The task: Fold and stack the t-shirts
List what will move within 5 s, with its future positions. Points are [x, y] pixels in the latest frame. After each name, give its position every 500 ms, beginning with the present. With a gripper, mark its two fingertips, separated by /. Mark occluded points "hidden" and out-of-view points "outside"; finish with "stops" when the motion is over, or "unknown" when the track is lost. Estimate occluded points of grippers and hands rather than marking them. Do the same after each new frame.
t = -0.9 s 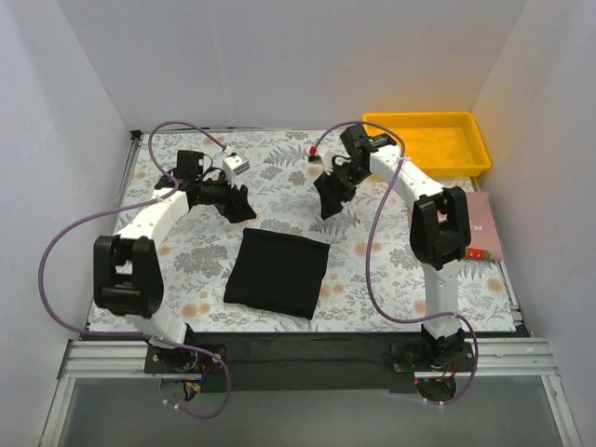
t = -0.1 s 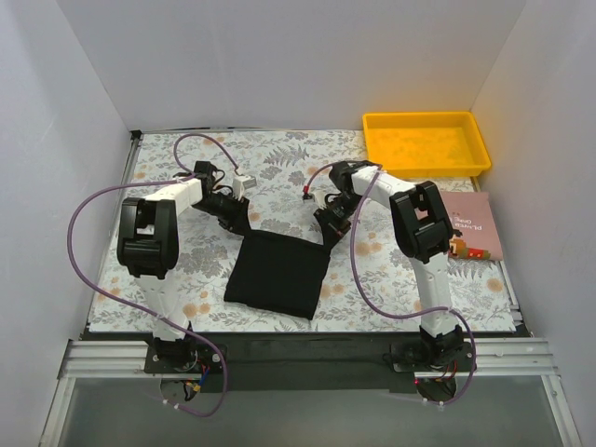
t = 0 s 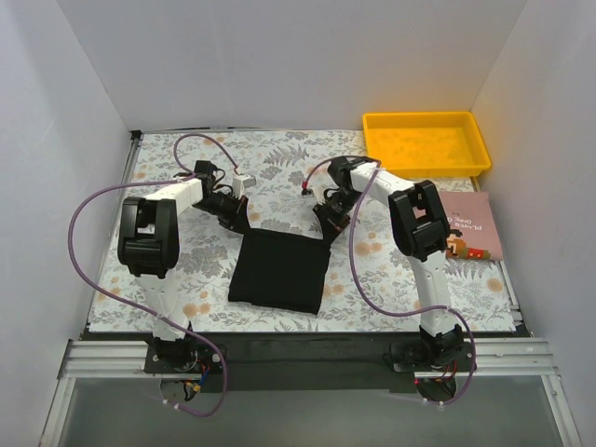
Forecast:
folded black t-shirt: [280, 270] [286, 254] [287, 250] [287, 250] [287, 250] [287, 250] [287, 250] [287, 250] [287, 250] [287, 250] [292, 249]
robot's left gripper: [252, 235]/[252, 235] [241, 209]/[254, 212] [270, 265]/[279, 257] [265, 279]/[275, 265] [263, 245]/[272, 236] [272, 245]/[279, 235] [298, 228]/[304, 239] [323, 278]/[322, 286] [327, 281]/[326, 287] [326, 280]/[326, 280] [331, 271]/[331, 271]
robot's right gripper: [326, 245]/[326, 245] [316, 216]/[329, 201] [294, 275]/[300, 270] [301, 287]/[308, 292] [301, 242]/[306, 240] [302, 236]/[309, 239] [324, 220]/[337, 219] [340, 226]/[358, 234] [339, 231]/[355, 242] [329, 245]/[345, 256] [311, 254]/[326, 269]

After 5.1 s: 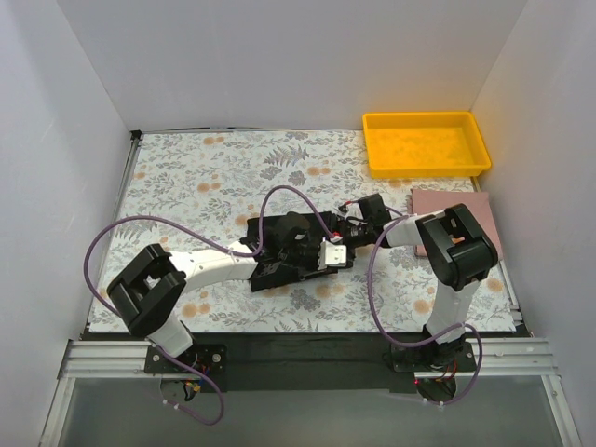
folded black t-shirt: [293, 250] [293, 251] [322, 247] [375, 233] [413, 219] [430, 210] [440, 214] [449, 221] [454, 225] stops
robot's left gripper: [332, 271]/[332, 271] [333, 271]/[333, 271] [314, 249]/[317, 273] [289, 242]/[297, 268] [284, 241]/[294, 268] [279, 243]/[289, 270] [278, 244]/[288, 272] [276, 248]/[286, 276] [254, 232]/[272, 247] [201, 199]/[219, 195] [199, 246]/[219, 242]
robot's right gripper: [309, 252]/[322, 266] [309, 248]/[314, 252] [340, 245]/[340, 244] [394, 235]/[395, 235] [426, 207]/[427, 207] [435, 203]/[436, 203] [451, 205]/[452, 205] [467, 214]/[471, 213] [464, 195]/[494, 186] [379, 210]/[400, 196] [362, 260]/[380, 245]

